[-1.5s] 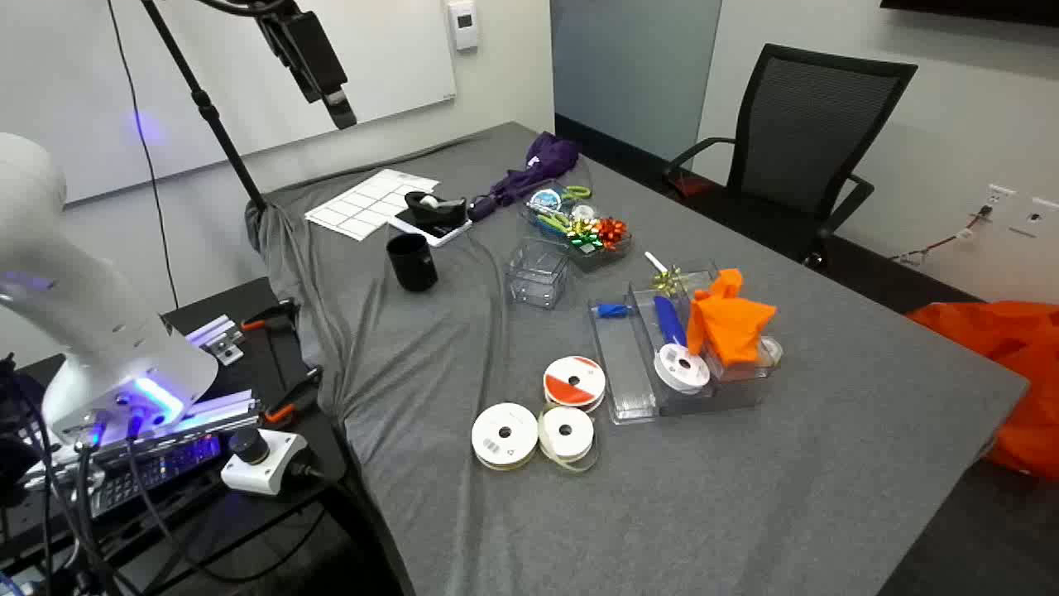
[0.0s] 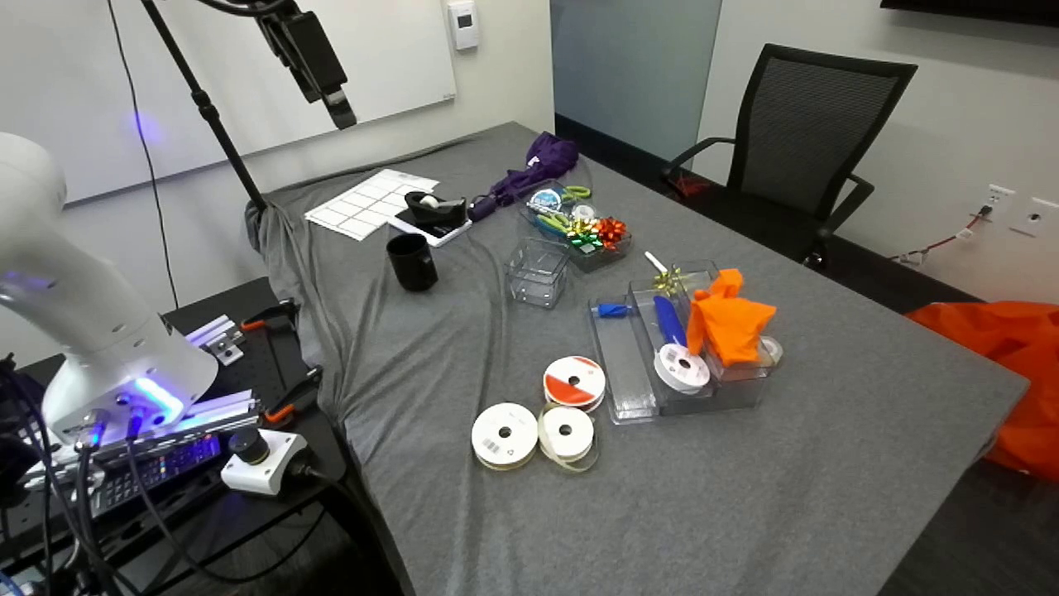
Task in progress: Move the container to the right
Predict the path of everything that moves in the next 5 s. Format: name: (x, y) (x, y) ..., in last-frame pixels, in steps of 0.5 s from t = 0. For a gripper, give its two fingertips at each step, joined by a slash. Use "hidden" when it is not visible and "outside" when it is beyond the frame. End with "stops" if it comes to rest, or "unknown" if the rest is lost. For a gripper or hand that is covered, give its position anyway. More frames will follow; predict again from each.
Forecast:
gripper: (348, 121)/(318, 99) (378, 138)/(365, 105) (445, 179)/(451, 140) (489, 210)/(502, 177) (510, 229)/(524, 197) (512, 235)/(526, 203) (525, 278)/(541, 247) (532, 301)/(547, 272) (546, 309)/(554, 290) (556, 304)/(557, 300) (554, 304)/(554, 302)

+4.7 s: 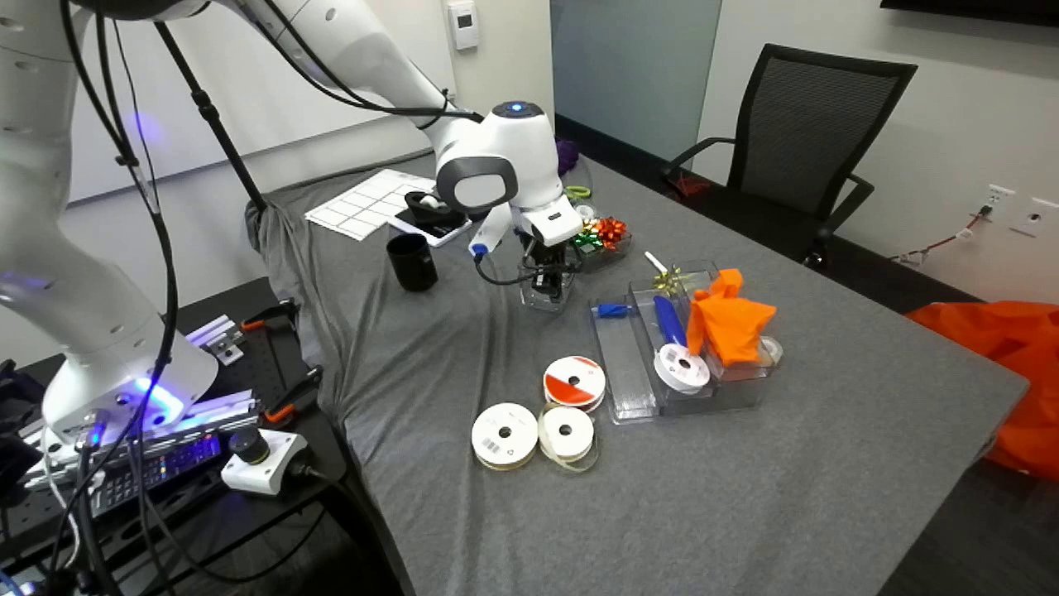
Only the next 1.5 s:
clear plastic container: (546, 276) (521, 287) (496, 308) (470, 330)
gripper: (558, 301)/(558, 299) (539, 313)/(539, 310) (502, 344)/(501, 341) (490, 365)/(488, 363)

